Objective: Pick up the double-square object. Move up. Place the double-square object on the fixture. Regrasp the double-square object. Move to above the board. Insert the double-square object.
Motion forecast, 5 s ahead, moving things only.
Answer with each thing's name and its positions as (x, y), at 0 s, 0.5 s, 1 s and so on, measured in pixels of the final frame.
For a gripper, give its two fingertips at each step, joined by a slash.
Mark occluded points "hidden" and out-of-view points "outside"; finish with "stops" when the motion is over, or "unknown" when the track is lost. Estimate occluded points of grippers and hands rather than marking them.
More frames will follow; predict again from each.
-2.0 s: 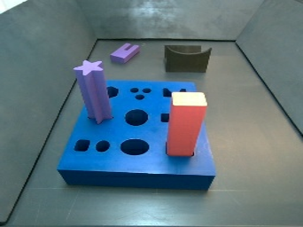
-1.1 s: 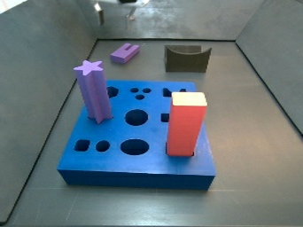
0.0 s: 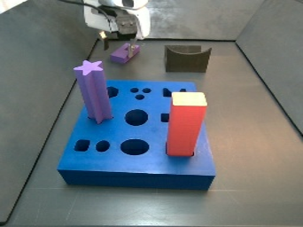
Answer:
purple double-square block: (125, 53) (123, 52) (123, 52) (124, 51) (125, 47) (123, 32) (122, 20) (120, 1) (128, 3) (137, 5) (150, 5)
gripper: (130, 56)/(108, 51) (130, 60)/(109, 54) (124, 58)/(115, 55) (126, 57)/(116, 54) (126, 52)/(116, 50) (125, 38)/(115, 36) (125, 24)/(114, 22) (123, 6)/(112, 4) (130, 3)/(116, 2) (145, 7)/(131, 8) (160, 11)/(146, 12)

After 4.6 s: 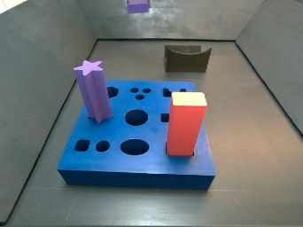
purple double-square block: (138, 5) (153, 5) (168, 5) (179, 5) (189, 7) (189, 25) (188, 41) (188, 54) stops
gripper: (148, 8)/(134, 8) (163, 12)/(149, 13) (178, 8)/(163, 9) (189, 6)/(175, 7) (201, 6)/(186, 7) (198, 25)/(184, 25) (196, 49)/(183, 49) (196, 51)/(183, 51) (207, 41)/(178, 40) (212, 18)/(180, 17) (218, 1)/outside

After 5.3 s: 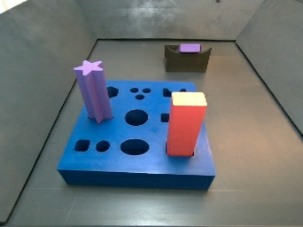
purple double-square block: (188, 54) (188, 54) (188, 54) (188, 54) (188, 54) (188, 54) (188, 54) (187, 54) (192, 44) (200, 26) hidden
gripper: (218, 2)/outside (216, 3)/outside (214, 1)/outside outside outside (208, 3)/(176, 1) (202, 27)/(173, 26) (200, 45)/(172, 45) (193, 50)/(181, 50) (206, 25)/(193, 27) outside

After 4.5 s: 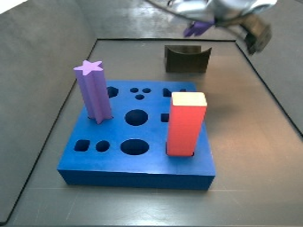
purple double-square block: (200, 26) hidden hidden hidden hidden (152, 0) (150, 2) (180, 41) (182, 77) (180, 90) (179, 100)
gripper: (206, 25)/(193, 27) outside outside outside outside outside outside (194, 34)/(168, 33) (195, 68)/(170, 70) (192, 86)/(169, 87) (190, 88)/(168, 89)

